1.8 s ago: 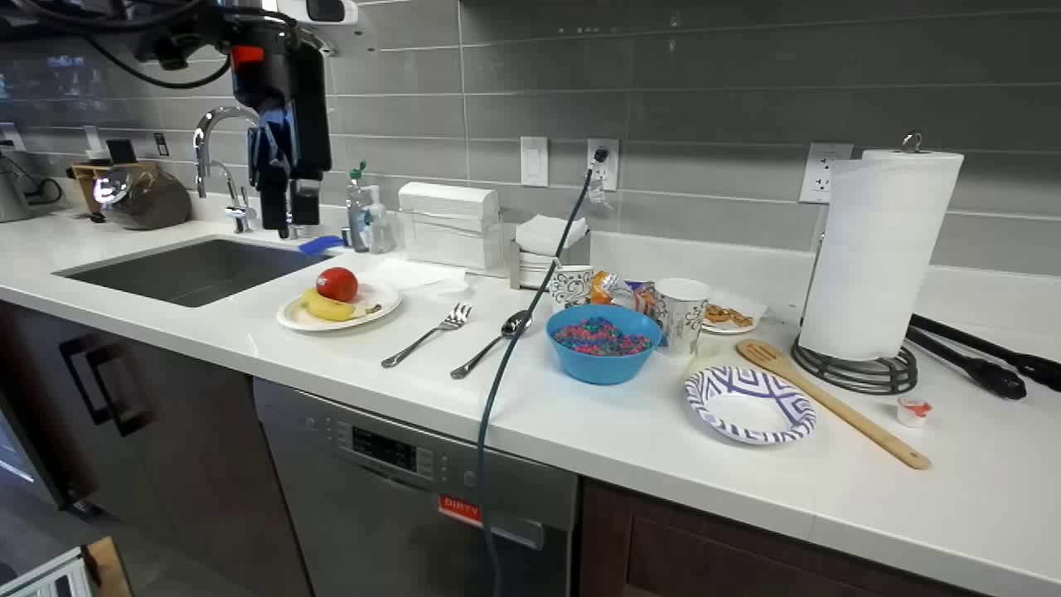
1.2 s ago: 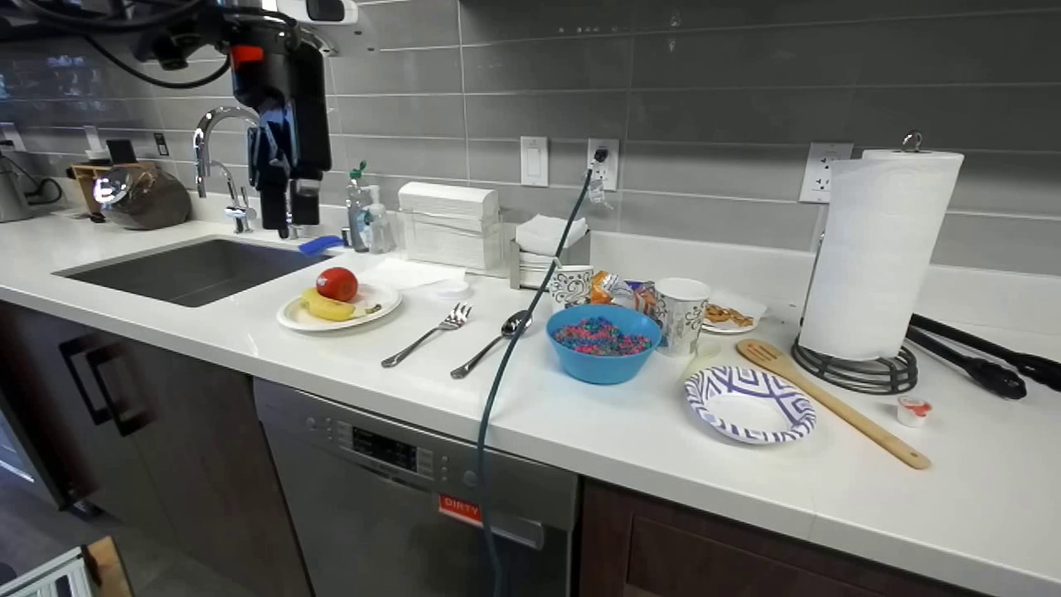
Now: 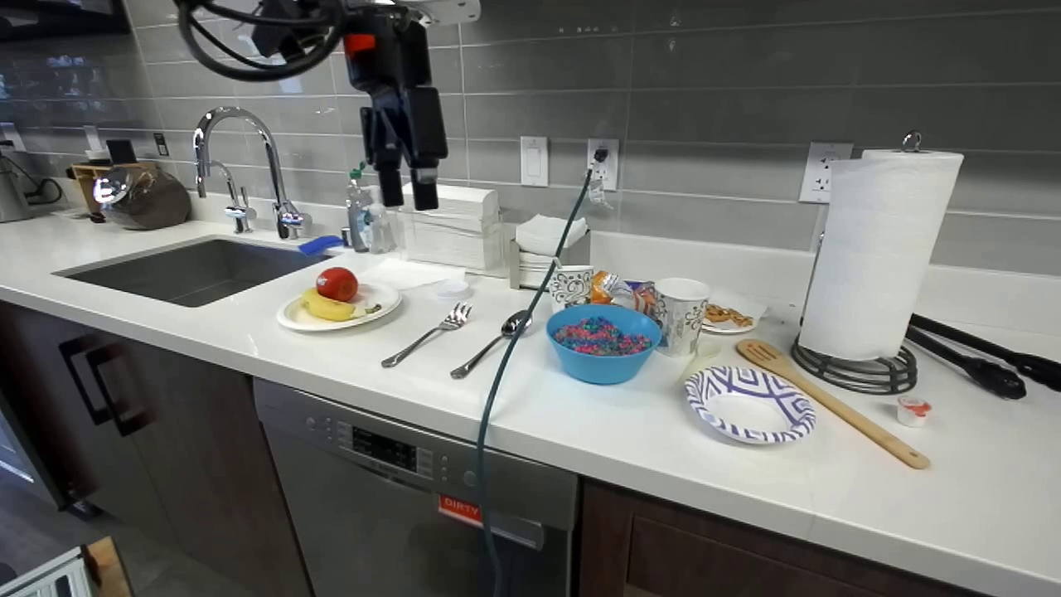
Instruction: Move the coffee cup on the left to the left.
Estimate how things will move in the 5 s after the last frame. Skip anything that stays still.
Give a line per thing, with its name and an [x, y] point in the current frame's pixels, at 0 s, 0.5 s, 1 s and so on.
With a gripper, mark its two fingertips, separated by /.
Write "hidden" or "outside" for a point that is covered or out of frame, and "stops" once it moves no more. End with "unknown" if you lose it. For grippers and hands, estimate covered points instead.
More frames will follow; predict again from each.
patterned paper coffee cup: [572, 297] [572, 297] [572, 297] [572, 297] [572, 297] [572, 297] [572, 297] [572, 297] [573, 296] [578, 288] [592, 262]
gripper: [430, 210]/[398, 208] [497, 218]/[462, 211] [555, 220]/[520, 211] [590, 231]/[555, 220] [593, 230]/[558, 219] [607, 236]/[580, 219] [610, 258]/[585, 239] [599, 279]/[578, 263] [594, 288]/[587, 283] [591, 277]/[590, 277] [614, 254]/[613, 253]

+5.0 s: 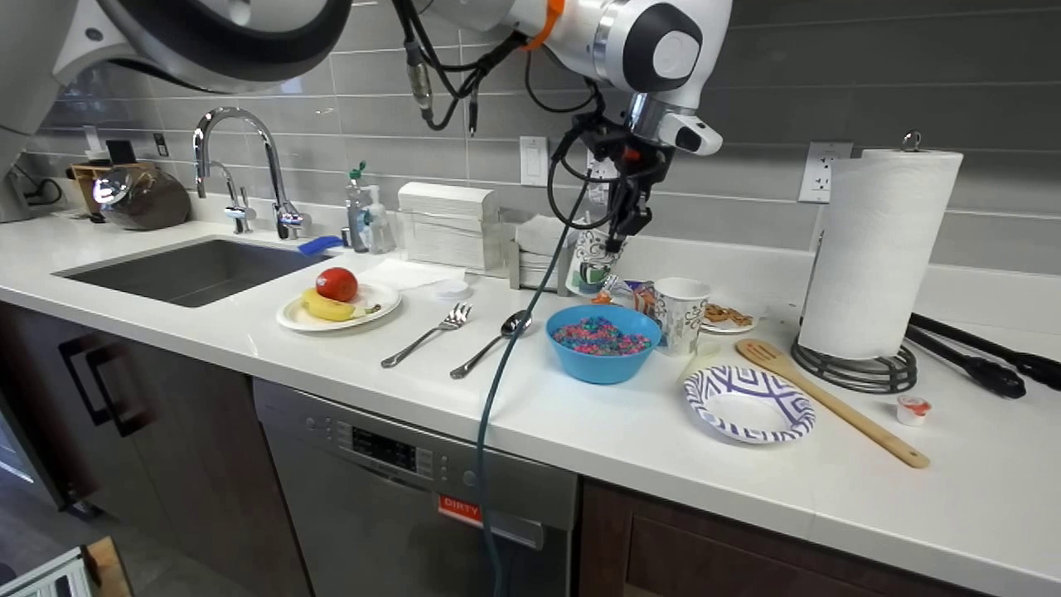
patterned paper coffee cup: [592, 262] [603, 215] [579, 174] [563, 178] [514, 200] [460, 226] [448, 234] [431, 247] [426, 264] [422, 275] [420, 270]
gripper: [614, 254]/[613, 253] [620, 207]/[619, 206] [587, 159]/[586, 158] [582, 154]/[581, 154] [521, 180]/[520, 180] [470, 206]/[469, 206] [461, 219]/[460, 219] [445, 229]/[444, 229] [442, 250]/[440, 249] [439, 261]/[437, 261] [435, 259]/[434, 258]

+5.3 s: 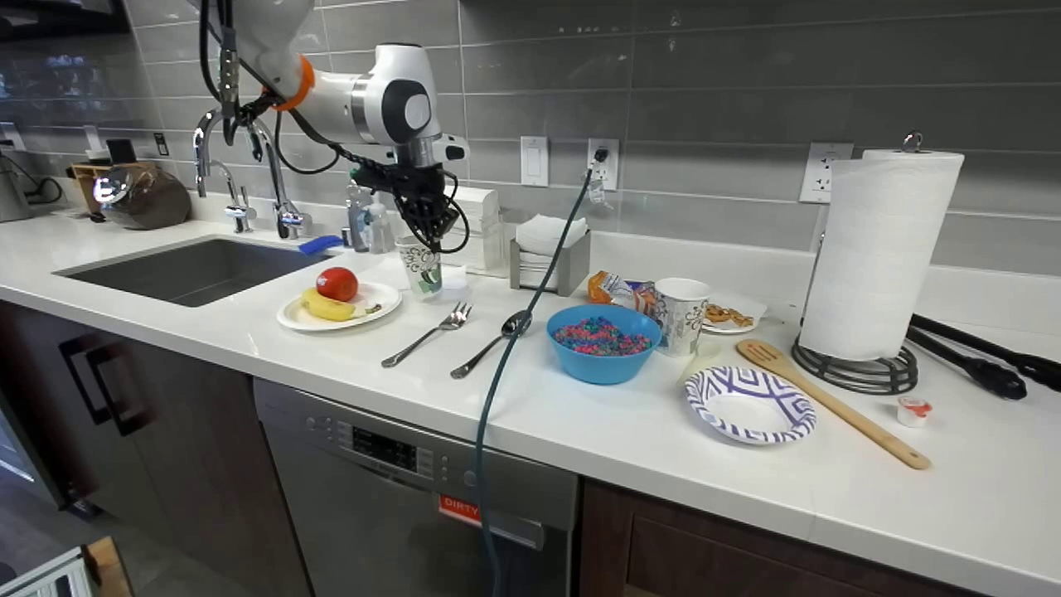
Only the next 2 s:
gripper: [437, 251]/[435, 251] [428, 245]/[426, 245] [436, 263]/[435, 262] [439, 262]/[426, 256] [407, 219]/[374, 209]

